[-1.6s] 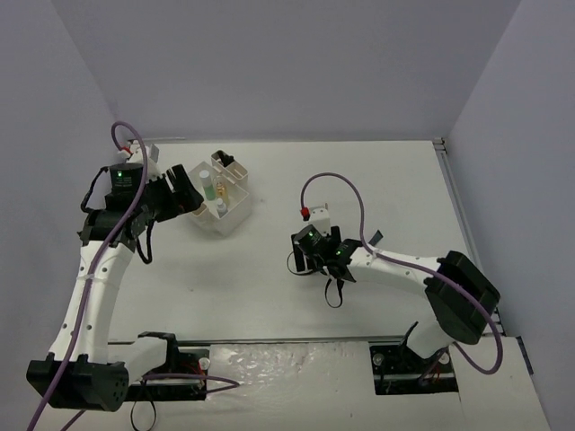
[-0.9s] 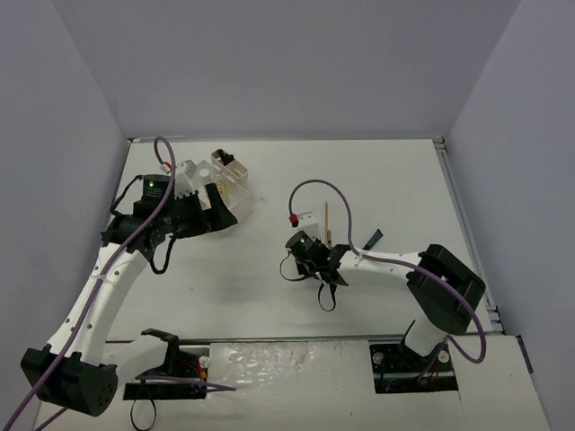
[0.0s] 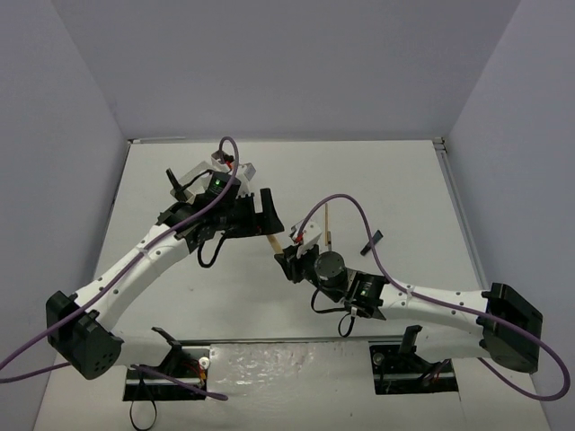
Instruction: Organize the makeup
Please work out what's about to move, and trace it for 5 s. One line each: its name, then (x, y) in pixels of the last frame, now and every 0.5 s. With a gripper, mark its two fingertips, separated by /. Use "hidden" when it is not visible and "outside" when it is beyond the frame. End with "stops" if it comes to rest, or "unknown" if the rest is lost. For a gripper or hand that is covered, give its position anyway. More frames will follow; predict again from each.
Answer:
beige makeup tube: (276, 244) (274, 241) (271, 231) (237, 165) stops
black makeup tube: (371, 242) (371, 242) (371, 242) (371, 242) (371, 242) hidden hidden hidden hidden hidden (302, 222)
robot's left gripper: (256, 231)/(283, 228) (275, 230)/(279, 229) (270, 217)/(274, 217) (231, 149)/(235, 148) (229, 141)/(233, 141) (232, 147)/(236, 147) (224, 152)/(240, 153) (192, 141)/(228, 137) (180, 199)/(217, 196) (195, 225)/(228, 222) (233, 219)/(264, 217)
robot's right gripper: (276, 255)/(281, 251) (277, 253)/(282, 250) (273, 259)/(300, 241) (300, 247)/(334, 237) (315, 245)/(349, 238) (320, 247)/(354, 241) (346, 244)/(380, 248) (365, 246)/(395, 257) (359, 248)/(381, 256) (366, 248)/(371, 250) (309, 235)/(314, 234)

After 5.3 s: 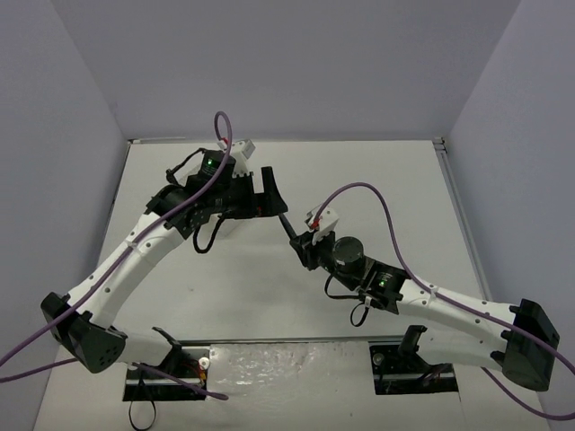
black makeup tube: (288, 228) (285, 231) (285, 229) (270, 207) (237, 163) (236, 163) (240, 169) (242, 171) (242, 171) (242, 171) hidden
dark gray makeup pencil: hidden hidden hidden hidden (330, 251) (330, 251) (330, 251) (330, 251) hidden (336, 240) (318, 235)
robot's left gripper: (256, 211)/(287, 209) (274, 223)/(296, 222) (284, 221)/(288, 221) (263, 188)/(268, 188) (229, 147)/(233, 147) (233, 153)/(237, 153) (225, 159)/(240, 158) (190, 148)/(226, 144) (171, 222)/(208, 219) (189, 236)/(223, 233) (240, 217)/(271, 216)
robot's right gripper: (292, 240)/(296, 237) (287, 240)/(291, 236) (284, 239)/(292, 233) (286, 245)/(318, 229) (318, 236)/(353, 231) (326, 238)/(360, 234) (327, 240)/(361, 236) (328, 251)/(356, 250) (327, 258)/(340, 258) (340, 257)/(343, 257) (312, 236)/(315, 235)

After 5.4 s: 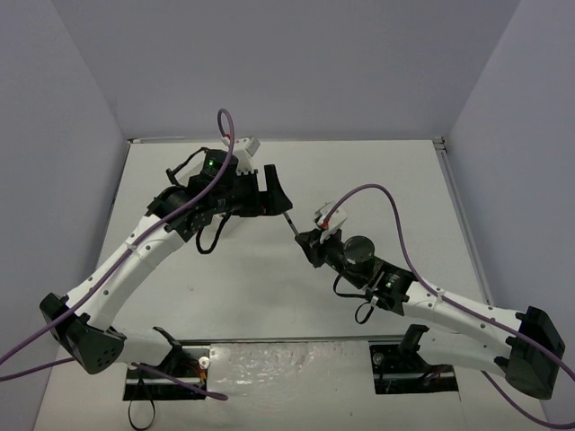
dark gray makeup pencil: (293, 228) (288, 228) (289, 226) (250, 214) (185, 189) (187, 198) stops
robot's left gripper: (263, 206)/(290, 205) (277, 212)/(295, 211) (287, 213)/(290, 212) (235, 187)/(238, 187) (172, 171)/(176, 170) (178, 189)/(183, 187) (160, 185)/(184, 176) (145, 176)/(176, 164) (142, 178)/(175, 166) (147, 178)/(179, 166) (200, 203)/(229, 196)
robot's right gripper: (296, 236)/(299, 234) (292, 237)/(295, 235) (291, 237)/(296, 233) (292, 241)/(323, 221) (304, 240)/(336, 225) (312, 240)/(346, 230) (320, 235)/(349, 232) (313, 234)/(323, 232) (317, 236)/(323, 235) (316, 236)/(318, 236) (281, 246)/(283, 245)

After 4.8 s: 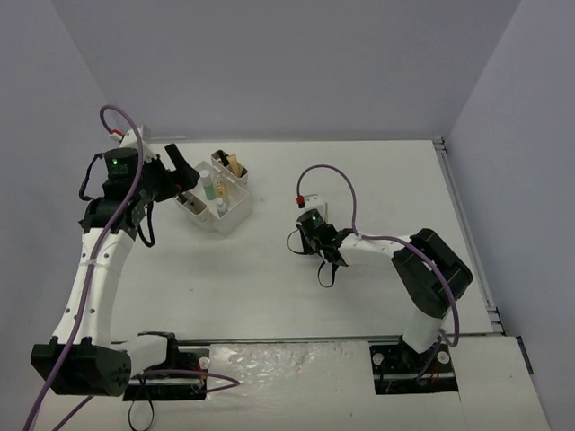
thin white makeup pencil: hidden (267, 228) (266, 228) (266, 228) (237, 213) (196, 190) (193, 192) (191, 199) (189, 200) (189, 200) hidden
robot's left gripper: (168, 185)/(198, 174) (223, 219)/(251, 214) (252, 215)/(269, 210) (267, 214)/(269, 214) (248, 202)/(250, 202) (185, 170)/(188, 169) (185, 179)/(187, 178) (175, 185)/(193, 180) (151, 175)/(186, 163) (139, 173)/(177, 162) (160, 180)/(196, 172)
robot's right gripper: (306, 242)/(308, 242) (275, 239)/(276, 238) (272, 238)/(273, 237) (272, 239)/(274, 237) (269, 247)/(299, 225) (302, 232)/(336, 221) (309, 234)/(343, 224) (311, 235)/(345, 228) (325, 229)/(354, 230) (323, 235)/(333, 235) (313, 241)/(315, 241)

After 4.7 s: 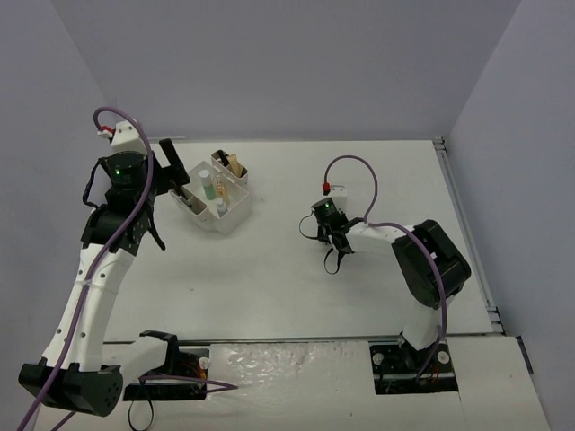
thin gold makeup pencil: hidden (274, 217) (265, 222) (262, 223) (267, 225) (226, 205) (195, 192) (192, 198) stops
robot's left gripper: (141, 174)/(179, 163) (187, 191)/(219, 184) (240, 209)/(267, 205) (256, 208)/(265, 206) (263, 209)/(265, 208) (210, 183)/(213, 183) (176, 164)/(178, 163) (183, 184)/(188, 182) (157, 188)/(188, 178) (99, 218)/(141, 201) (94, 258)/(137, 244)
robot's right gripper: (326, 233)/(328, 233) (289, 240)/(291, 239) (272, 236)/(274, 235) (273, 238)/(275, 236) (268, 245)/(281, 231) (282, 244)/(313, 222) (313, 240)/(348, 224) (322, 238)/(357, 224) (334, 224)/(371, 217) (358, 212)/(398, 210) (388, 217)/(429, 220)

